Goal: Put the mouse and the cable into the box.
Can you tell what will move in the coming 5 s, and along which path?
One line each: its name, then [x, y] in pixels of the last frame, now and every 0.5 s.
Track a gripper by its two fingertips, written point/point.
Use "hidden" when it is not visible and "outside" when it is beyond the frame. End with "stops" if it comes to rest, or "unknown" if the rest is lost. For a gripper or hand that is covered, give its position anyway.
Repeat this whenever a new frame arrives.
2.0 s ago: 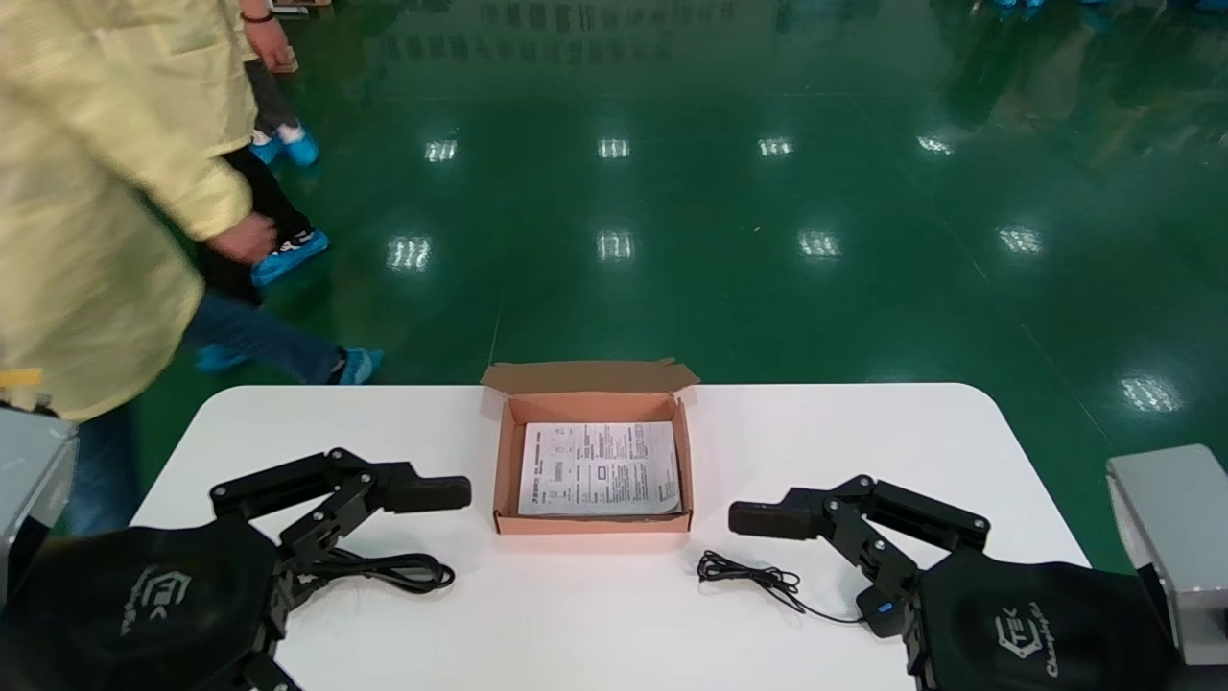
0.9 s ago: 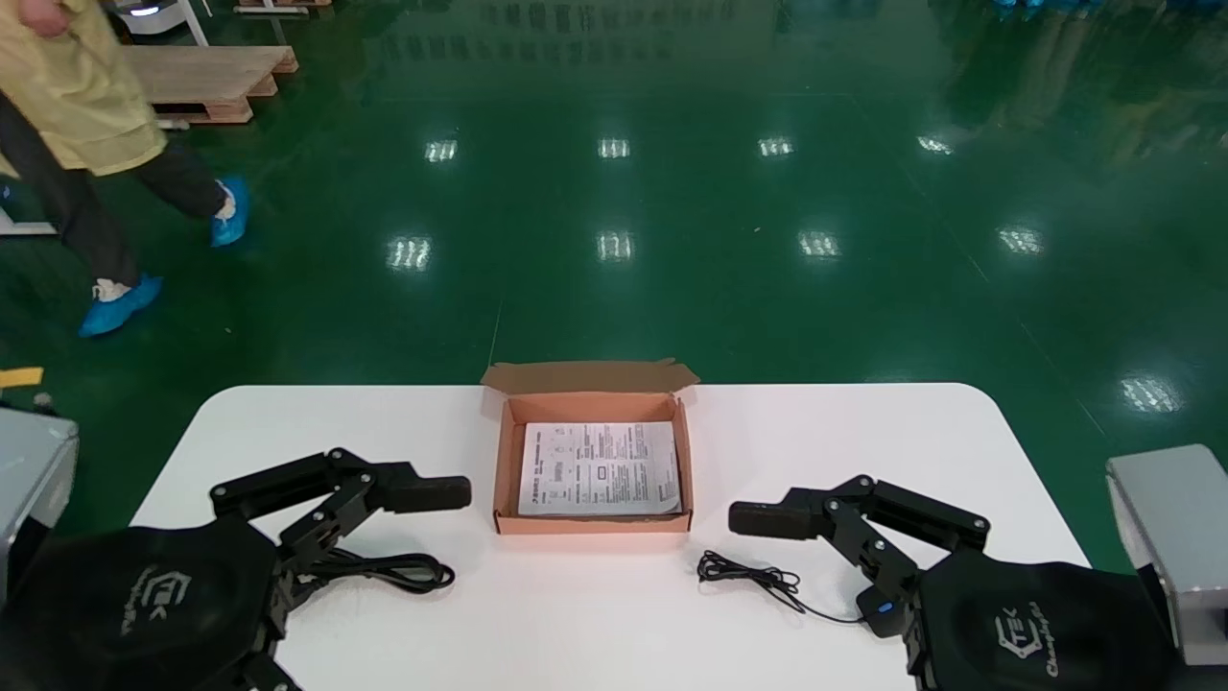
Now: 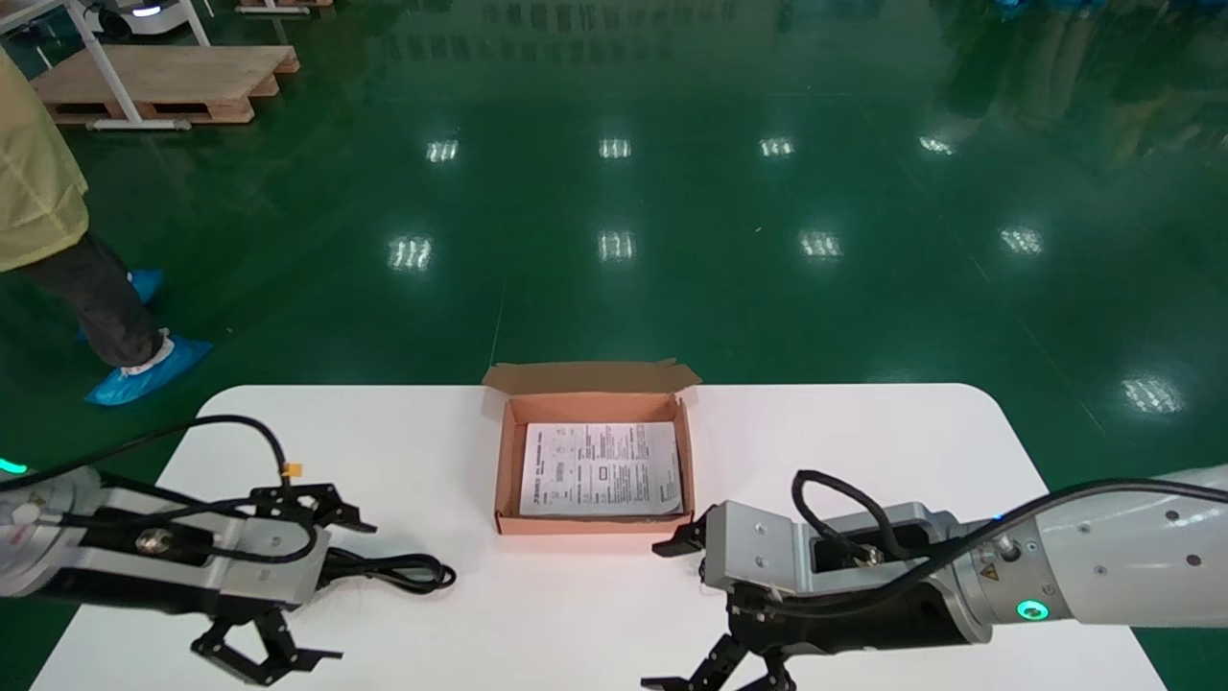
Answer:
black coiled power cable: [361, 574] [361, 574] [361, 574] [361, 574] [361, 574] [361, 574] [361, 574] [361, 574] [365, 537] [370, 500] [406, 474]
black wired mouse: hidden hidden hidden hidden [904, 605] [904, 605] [904, 605] [904, 605] [912, 596] [920, 588] [919, 542]
robot's left gripper: [324, 659]/[358, 559] [339, 640]/[370, 549] [354, 599]/[382, 525] [352, 605]/[380, 532] [353, 605]/[380, 533] [353, 605]/[380, 533] [355, 602]/[380, 535] [362, 592]/[380, 546] [370, 580]/[377, 560] [373, 559]/[376, 550] [464, 440]/[466, 431]
robot's right gripper: [658, 680]/[664, 573] [659, 665]/[667, 563] [676, 650]/[688, 553] [697, 630]/[711, 542] [734, 598]/[748, 528] [749, 613]/[762, 545] [748, 612]/[761, 546] [747, 604]/[757, 554] [748, 590]/[752, 569] [762, 567]/[764, 561] [868, 374]/[871, 370]

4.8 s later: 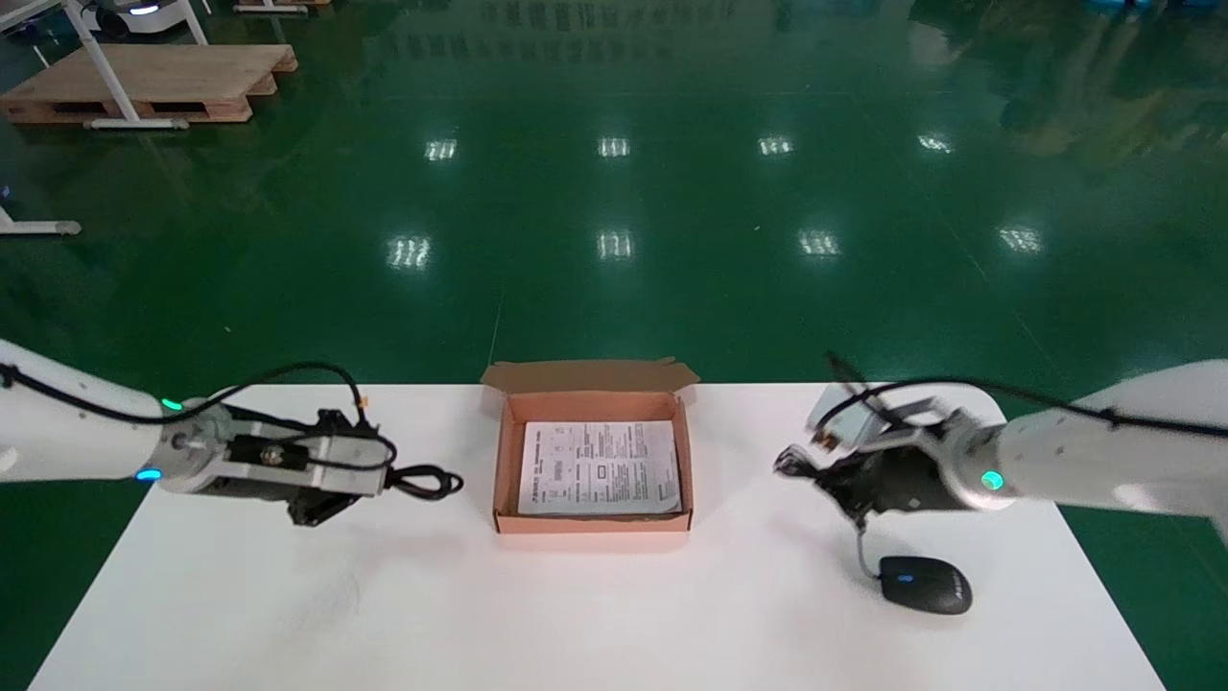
black coiled power cable: [372, 478] [456, 467] [539, 456] [604, 446] [594, 442] [591, 455] [612, 478] stops
black wired mouse: [925, 583] [909, 479] [893, 375] [881, 297] [882, 324] [892, 403] [886, 321] [856, 370] [658, 417] [573, 434] [566, 437]
robot's left gripper: [402, 491]/[405, 482] [572, 408]/[572, 399] [596, 413]/[596, 404] [596, 434]/[598, 426] [602, 439]/[603, 431] [598, 444]/[601, 423] [587, 453]/[595, 410] [513, 395]/[513, 333] [393, 333]/[380, 267] stops
robot's right gripper: [821, 474]/[824, 468] [899, 265]/[904, 260] [898, 248]/[903, 243] [898, 249]/[903, 244] [898, 249]/[903, 244] [898, 249]/[903, 244] [893, 250]/[897, 245] [848, 253]/[853, 248] [674, 292]/[676, 286] [542, 367]/[544, 360] [528, 354]/[529, 347]

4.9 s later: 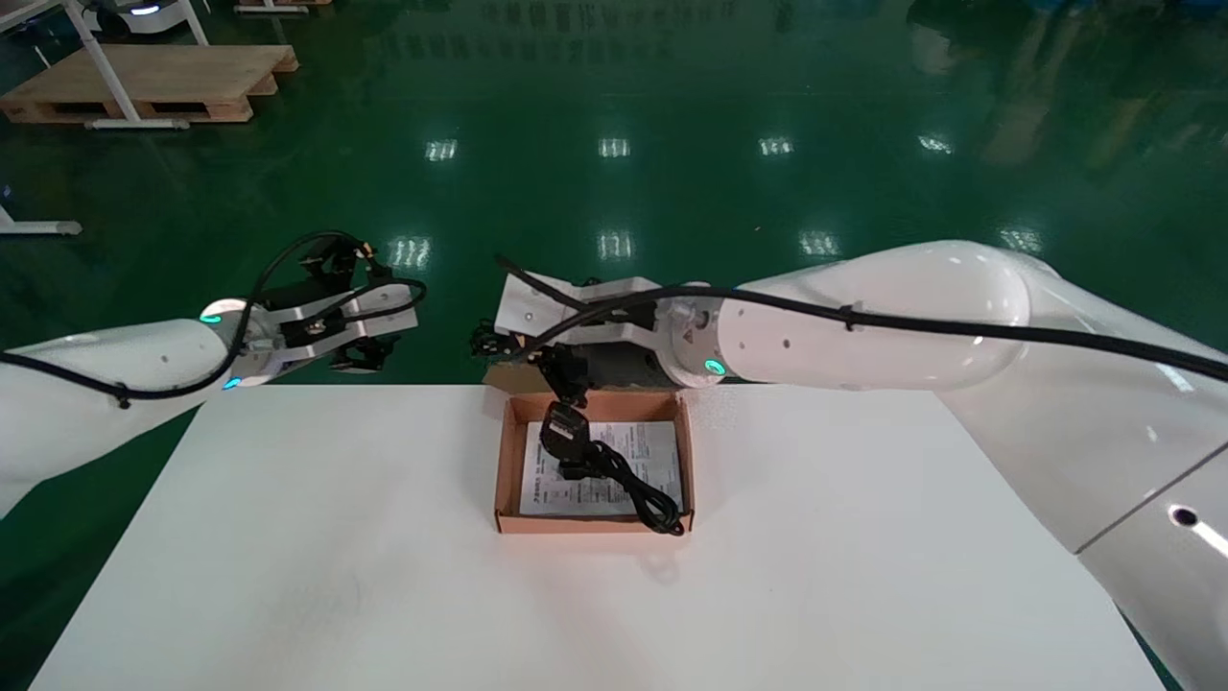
black wired mouse: [564, 432] [574, 456] [581, 478] [579, 486] stops
robot's left gripper: [389, 334]/[375, 268] [388, 336]/[374, 269] [387, 337]/[373, 270] [386, 338]/[372, 271] [386, 339]/[372, 272] [386, 342]/[371, 275] [408, 413]/[384, 348] [457, 485]/[426, 419] [496, 533]/[466, 454] [478, 624]/[467, 490] outside/[437, 533]
robot's right gripper: [532, 358]/[534, 351] [521, 372]/[522, 365] [564, 394]/[566, 387] [609, 407]/[612, 401] [606, 415]/[612, 400] [593, 493]/[614, 456] [581, 553]/[618, 494] [609, 580]/[647, 498] [698, 660]/[717, 519] outside/[750, 544] outside/[753, 546]

